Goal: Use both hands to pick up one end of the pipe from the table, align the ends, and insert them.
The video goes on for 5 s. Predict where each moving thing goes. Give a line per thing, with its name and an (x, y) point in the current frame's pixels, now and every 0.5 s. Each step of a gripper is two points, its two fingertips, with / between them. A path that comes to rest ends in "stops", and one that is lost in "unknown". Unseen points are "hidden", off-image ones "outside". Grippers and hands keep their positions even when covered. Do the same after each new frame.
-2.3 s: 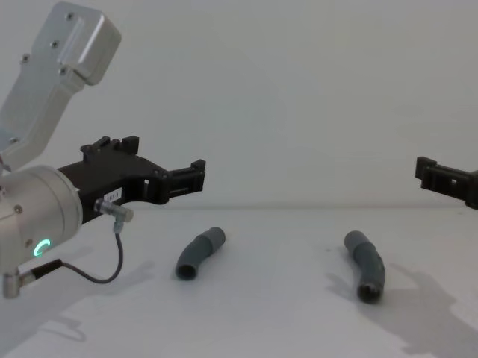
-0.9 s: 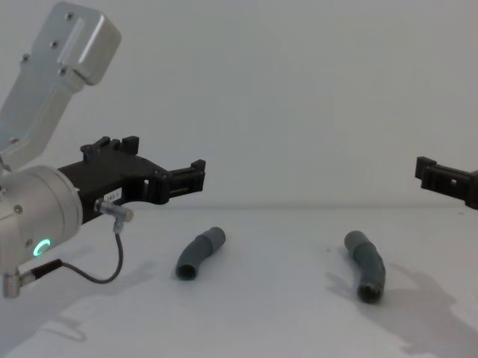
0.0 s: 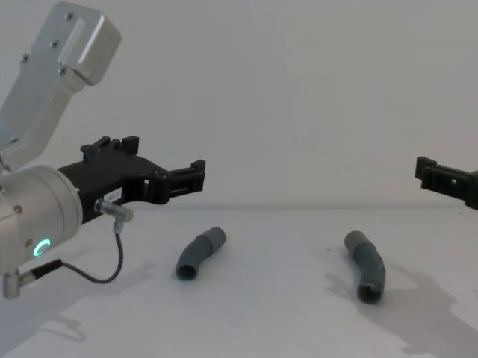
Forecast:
robot's left gripper: (137, 142)/(199, 167) (139, 142)/(200, 167) (144, 155)/(202, 177) (141, 181)/(196, 198) (150, 201)/(203, 217) (158, 221)/(209, 239) (173, 224)/(222, 245) (177, 233)/(225, 254) (175, 240)/(224, 260) (177, 244)/(221, 261) (178, 245)/(218, 261)

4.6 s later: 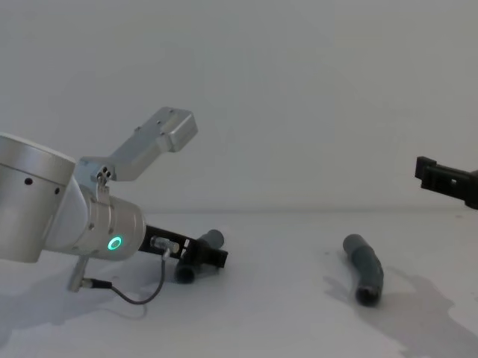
robot's left gripper: (177, 244)/(220, 261) (178, 246)/(218, 261) (180, 247)/(215, 261) (183, 249)/(213, 261) (185, 250)/(210, 260) (186, 251)/(207, 260) stops
robot's right gripper: (418, 164)/outside (417, 164)/outside (390, 178)/(456, 169) (351, 208)/(413, 200) (319, 240)/(377, 232) (319, 246)/(376, 233) (328, 256)/(385, 239) (332, 269)/(389, 254) (341, 266)/(380, 257) (354, 263)/(369, 259) (354, 263)/(369, 260)

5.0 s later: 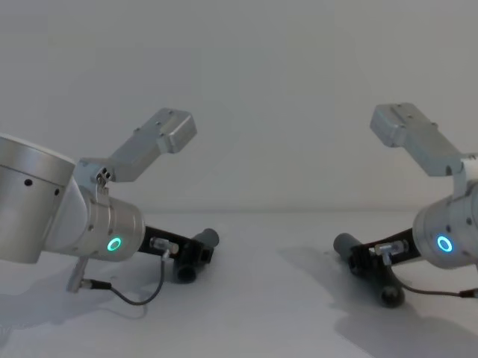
gray corrugated pipe with white connector: (196, 254) (208, 244) (228, 212) (246, 181) (258, 165) (261, 164) (262, 165) (265, 168) (267, 173) stops
gray corrugated pipe: (370, 268) (377, 258) (401, 223) (426, 199) (442, 181) (435, 167) (421, 162) (422, 162) (418, 162) (412, 160) (407, 162)
robot's left gripper: (188, 252)/(205, 259) (206, 239)/(222, 247) (235, 200)/(249, 210) (257, 167)/(268, 180) (271, 153)/(278, 171) (276, 152)/(279, 173) (279, 153)/(281, 175) (283, 157)/(284, 179) (285, 162)/(286, 185) (286, 166)/(287, 189) (285, 166)/(285, 189)
robot's right gripper: (354, 263)/(369, 260) (359, 253)/(373, 248) (378, 219)/(391, 211) (402, 198)/(413, 186) (419, 185)/(426, 170) (403, 174)/(408, 157) (392, 174)/(394, 155) (392, 175)/(394, 156) (388, 174)/(389, 155) (380, 171)/(381, 152) (377, 176)/(378, 157)

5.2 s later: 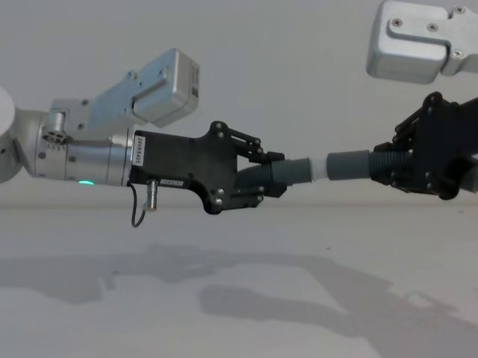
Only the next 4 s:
gray corrugated pipe: (406, 163) (403, 161) (398, 160) stops
robot's right gripper: (376, 175)/(377, 157) (373, 173)/(374, 155) (366, 170)/(368, 152) stops

